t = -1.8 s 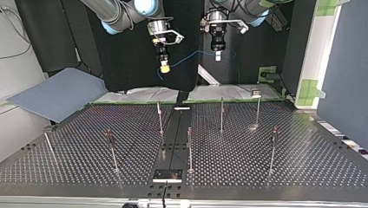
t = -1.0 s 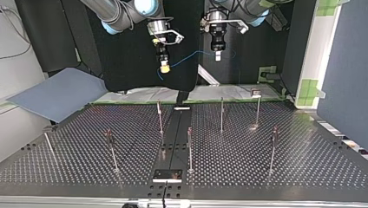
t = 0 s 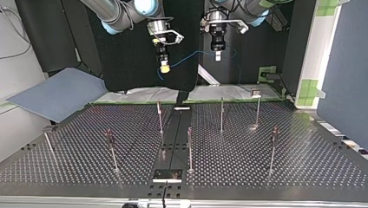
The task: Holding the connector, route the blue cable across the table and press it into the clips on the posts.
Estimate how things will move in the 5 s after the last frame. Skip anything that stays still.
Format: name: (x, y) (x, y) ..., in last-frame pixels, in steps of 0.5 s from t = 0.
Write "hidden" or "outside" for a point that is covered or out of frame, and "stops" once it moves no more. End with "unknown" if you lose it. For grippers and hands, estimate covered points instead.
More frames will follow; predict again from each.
blue cable with connector: (210, 55) (210, 55) (211, 54) (211, 53) (213, 54) (215, 55) (218, 58) (224, 62) (229, 67) (235, 70) (241, 72)
robot's left gripper: (217, 59) (217, 59) (219, 56) (219, 55) (219, 55) (223, 56) (230, 64) (238, 70) (244, 78) (255, 79) (259, 84)
robot's right gripper: (166, 69) (166, 69) (166, 68) (166, 68) (167, 62) (167, 60) (173, 67) (180, 78) (190, 83) (195, 90) (203, 98)

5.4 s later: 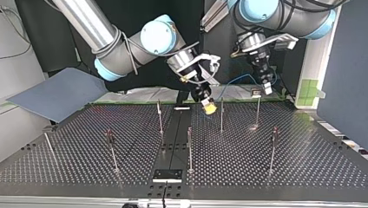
blue cable with connector: (247, 77) (255, 90) (263, 104) (266, 111) (268, 117) (270, 122) (270, 124) (268, 126) (268, 127) (266, 127) (265, 126)
robot's left gripper: (269, 92) (280, 105) (292, 122) (300, 131) (301, 137) (306, 144) (306, 150) (303, 152) (307, 151) (309, 140) (296, 124)
robot's right gripper: (210, 106) (217, 114) (218, 124) (223, 131) (226, 131) (223, 135) (218, 140) (212, 140) (212, 140) (211, 139) (209, 137)

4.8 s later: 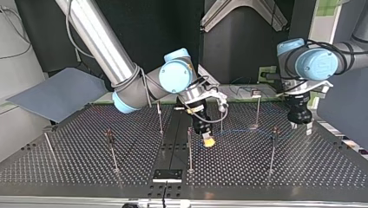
blue cable with connector: (265, 126) (264, 125) (263, 124) (263, 124) (263, 124) (263, 125) (263, 126) (263, 124) (262, 118) (258, 111) (255, 105)
robot's left gripper: (302, 130) (290, 118) (288, 119) (267, 120) (260, 127) (259, 139) (258, 140) (258, 139) (257, 124) (249, 111) (245, 100)
robot's right gripper: (209, 138) (210, 136) (211, 135) (211, 136) (211, 136) (210, 136) (210, 136) (211, 136) (209, 127) (204, 117) (197, 106)

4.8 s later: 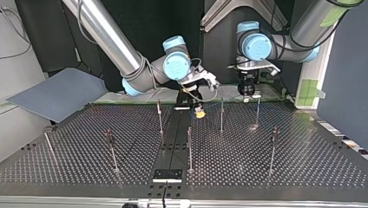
blue cable with connector: (256, 106) (254, 105) (252, 103) (251, 106) (250, 108) (249, 110) (247, 112) (247, 112) (246, 111) stops
robot's left gripper: (246, 101) (241, 103) (238, 99) (236, 102) (235, 109) (234, 116) (236, 118) (239, 117) (240, 111) (236, 102) (231, 99)
robot's right gripper: (200, 110) (196, 99) (192, 101) (190, 105) (188, 106) (186, 109) (183, 110) (180, 112) (176, 113) stops

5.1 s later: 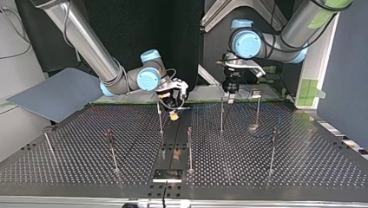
blue cable with connector: (244, 109) (244, 109) (244, 109) (244, 109) (244, 109) (243, 109) (243, 109) (241, 109) (238, 110) (233, 111) (230, 112)
robot's left gripper: (228, 99) (218, 101) (212, 105) (210, 110) (210, 115) (209, 114) (213, 116) (214, 118) (213, 122) (211, 126) (201, 129)
robot's right gripper: (175, 113) (174, 114) (174, 114) (174, 114) (173, 114) (173, 115) (171, 120) (168, 125) (159, 124) (147, 132) (144, 134)

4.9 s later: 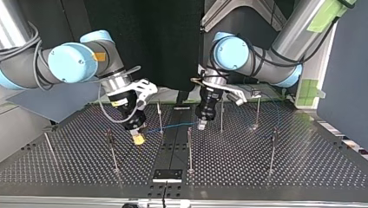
blue cable with connector: (229, 111) (231, 113) (232, 114) (230, 117) (228, 120) (227, 119) (227, 117) stops
robot's left gripper: (201, 128) (205, 131) (205, 139) (206, 147) (209, 151) (209, 147) (209, 137) (203, 128) (191, 122) (184, 123) (178, 129)
robot's right gripper: (142, 135) (150, 131) (151, 133) (147, 136) (141, 140) (140, 139) (137, 140) (137, 139) (134, 140) stops

